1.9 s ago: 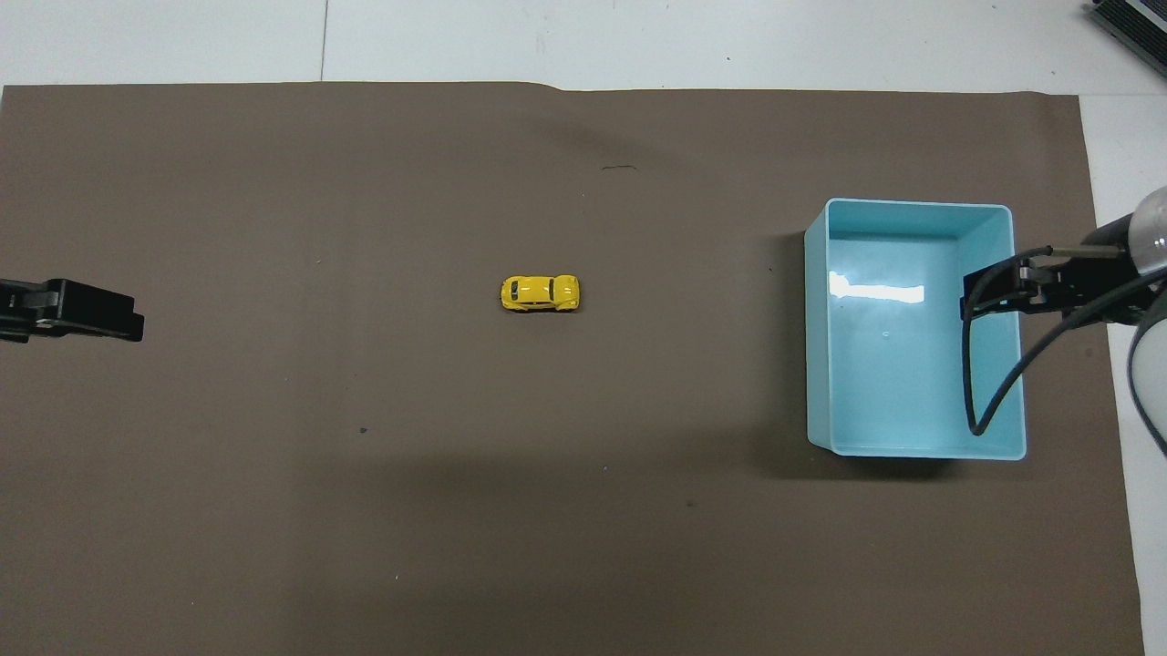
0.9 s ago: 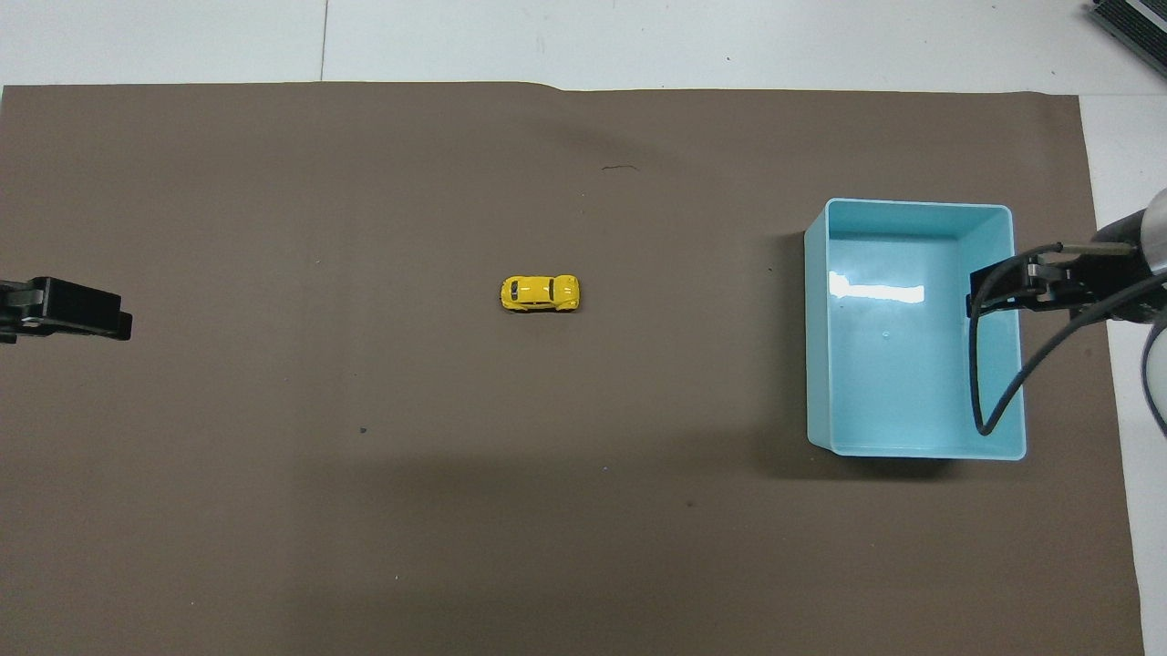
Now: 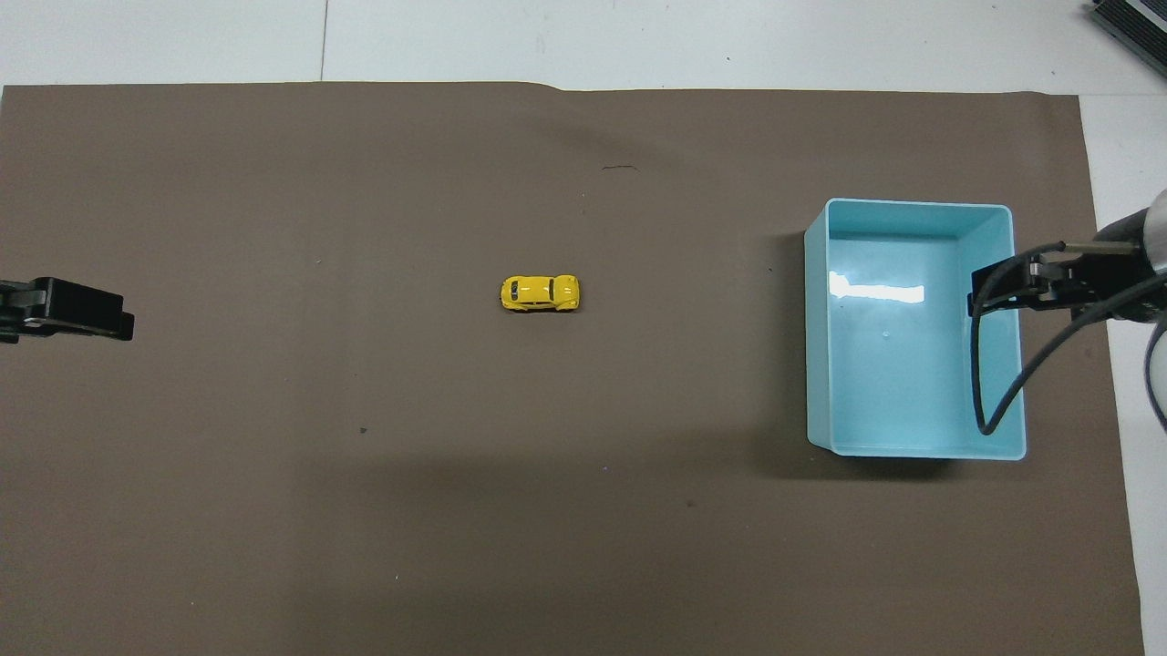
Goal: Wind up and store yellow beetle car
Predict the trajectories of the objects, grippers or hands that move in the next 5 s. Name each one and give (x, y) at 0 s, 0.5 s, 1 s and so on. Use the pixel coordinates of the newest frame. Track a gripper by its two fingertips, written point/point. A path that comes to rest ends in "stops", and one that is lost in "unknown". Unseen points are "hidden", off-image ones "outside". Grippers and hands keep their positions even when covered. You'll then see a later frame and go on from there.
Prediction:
robot's left gripper: (120, 326)/(10, 330) (120, 326)/(11, 330) (132, 326)/(23, 337) (144, 320)/(35, 345) (177, 311)/(81, 361) (229, 263)/(164, 339) (245, 211)/(225, 305) (321, 180)/(336, 269) (404, 202)/(425, 278) (489, 225)/(505, 294) (511, 259)/(518, 322)

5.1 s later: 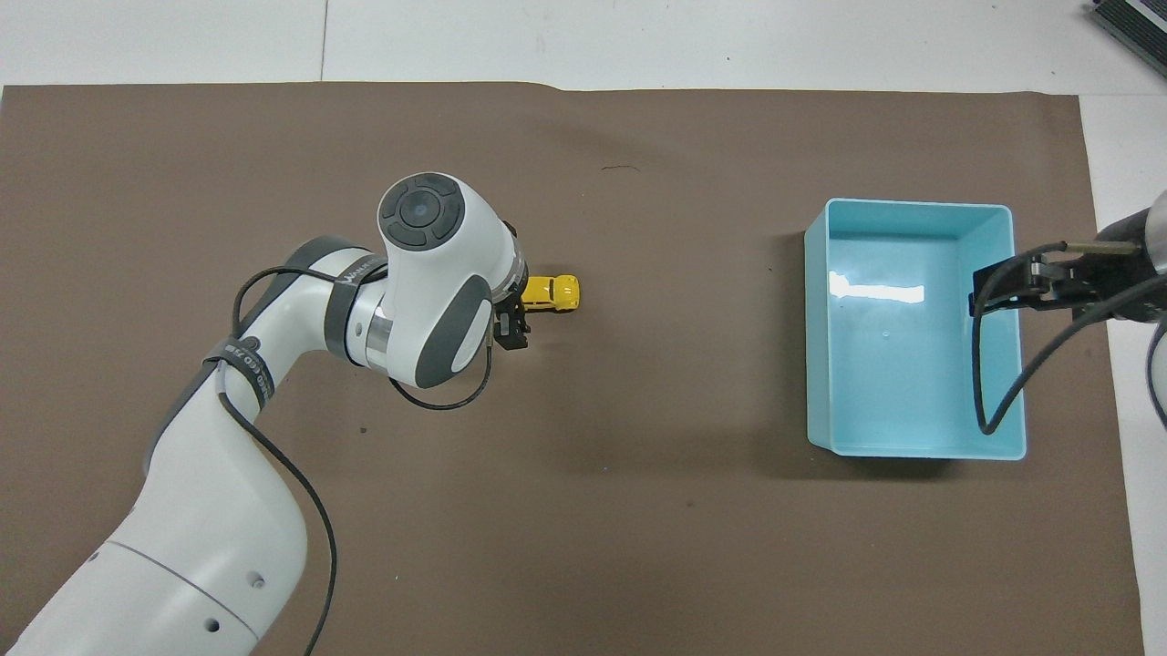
yellow beetle toy car: (540, 293) (540, 293) (538, 296) (526, 296) (480, 292) (447, 290) (474, 290) (648, 284) (758, 277) stops
robot's left gripper: (514, 265)/(521, 327) (531, 270)/(536, 332) (535, 278)/(538, 311) (531, 280)/(533, 307) (472, 275)/(474, 301) (440, 272)/(441, 298) (409, 249)/(414, 306) (401, 242)/(406, 306) (398, 233)/(403, 298) (382, 199)/(390, 267) (338, 158)/(338, 234)

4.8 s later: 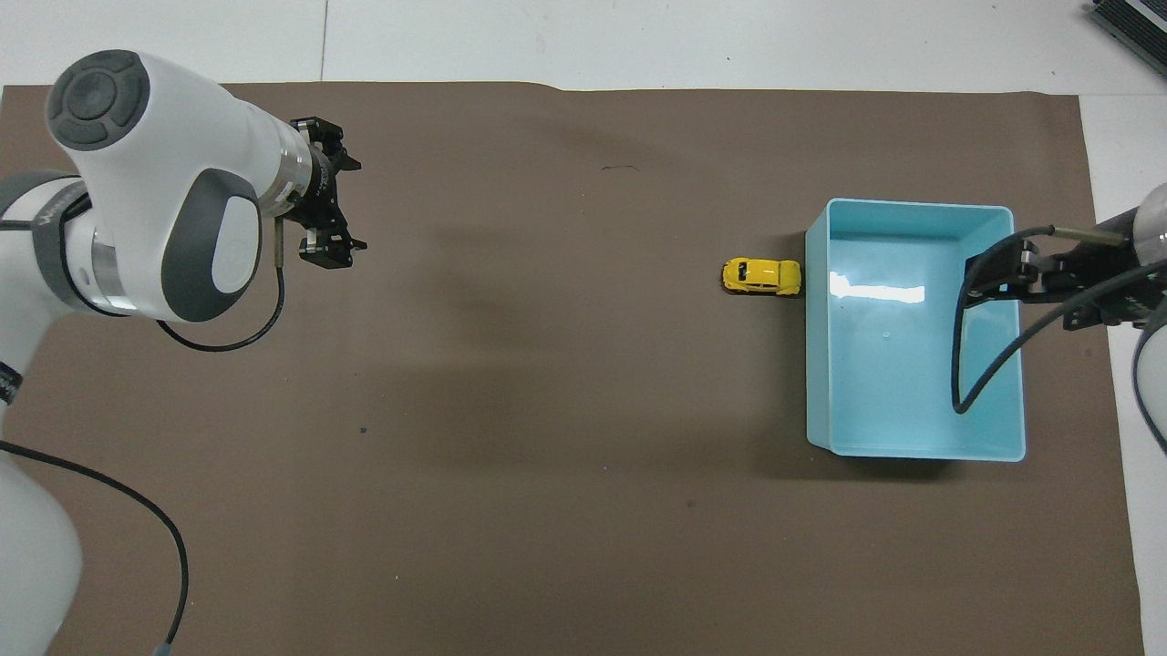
robot's left gripper: (349, 168)/(355, 241) (317, 147)/(304, 225) (287, 140)/(268, 218) (262, 177)/(210, 235) (249, 202)/(176, 233) (210, 221)/(126, 233) (154, 256)/(54, 261) (123, 300)/(15, 299) (111, 308)/(4, 307) (111, 308)/(3, 306) (105, 318)/outside
robot's right gripper: (1065, 318)/(968, 298) (1026, 323)/(942, 273) (952, 322)/(897, 250) (899, 320)/(865, 245) (844, 310)/(828, 235) (806, 300)/(796, 231) (769, 297)/(764, 233) (760, 312)/(756, 251) (758, 296)/(757, 266) (747, 296)/(745, 266) (741, 288)/(738, 257)

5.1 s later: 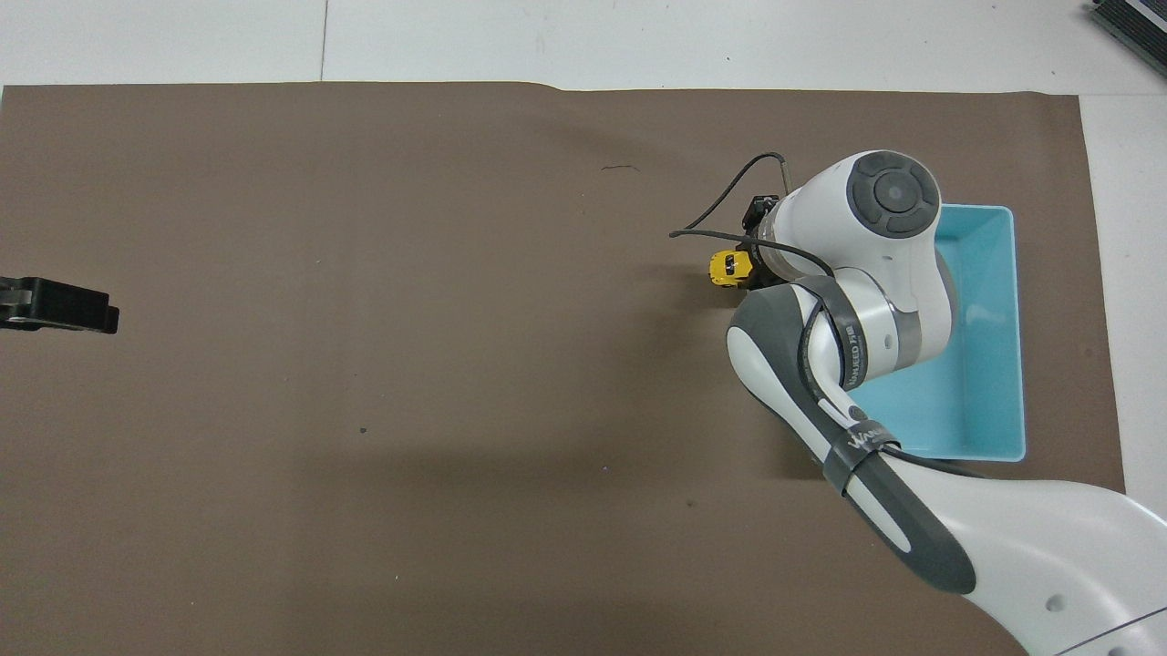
yellow beetle toy car: (751, 268) (764, 262) (781, 275) (859, 287) (903, 304) (917, 327) (918, 343) (905, 360) (899, 366) stops
robot's left gripper: (104, 319)/outside (102, 319)/outside (104, 319)/outside (100, 319)/outside (99, 319)/outside (99, 319)/outside (99, 319)/outside (99, 319)/outside (99, 319)/outside (72, 318)/outside (53, 319)/outside
robot's right gripper: (744, 285)/(742, 253) (761, 281)/(757, 247) (784, 295)/(771, 260) (866, 299)/(842, 270) (913, 314)/(880, 297) (943, 338)/(908, 331) (935, 354)/(902, 351) (915, 372)/(884, 369) (915, 377)/(884, 374) (937, 367)/(872, 362) (968, 335)/(896, 332)

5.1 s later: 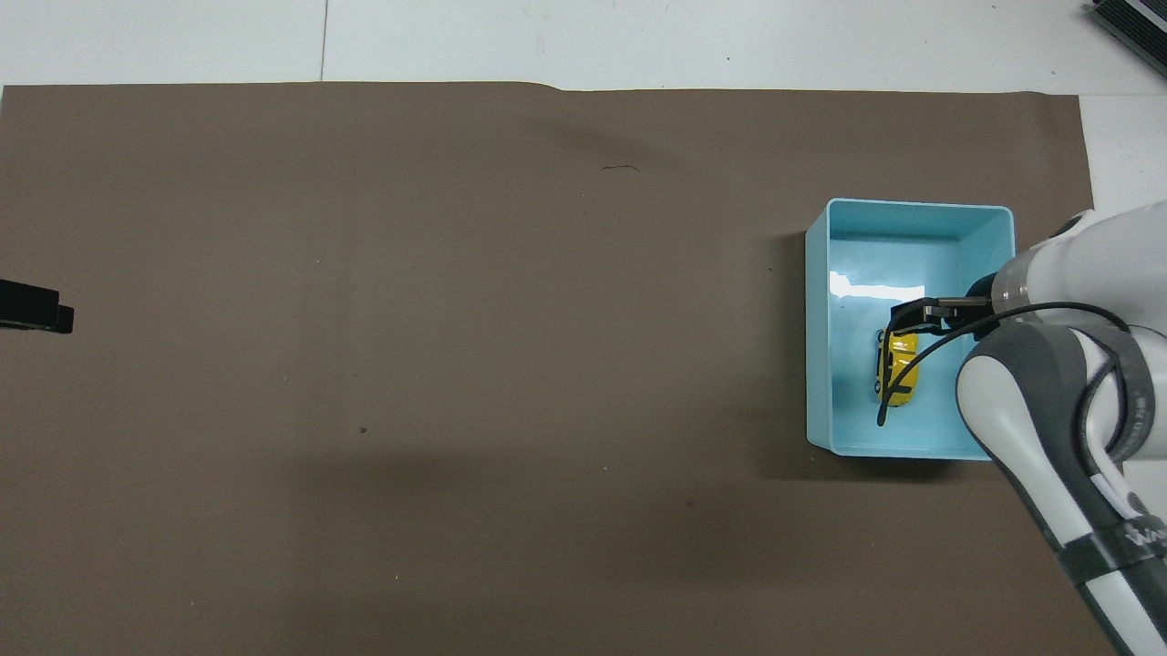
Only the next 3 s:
robot's left gripper: (56, 319)/outside (55, 319)/outside (55, 319)/outside (63, 319)/outside (99, 322)/outside (85, 323)/outside (86, 323)/outside
robot's right gripper: (971, 333)/(898, 330) (971, 318)/(890, 313) (1021, 325)/(932, 316) (1066, 336)/(968, 326) (1066, 329)/(969, 325) (1065, 306)/(968, 305) (1065, 307)/(967, 306)

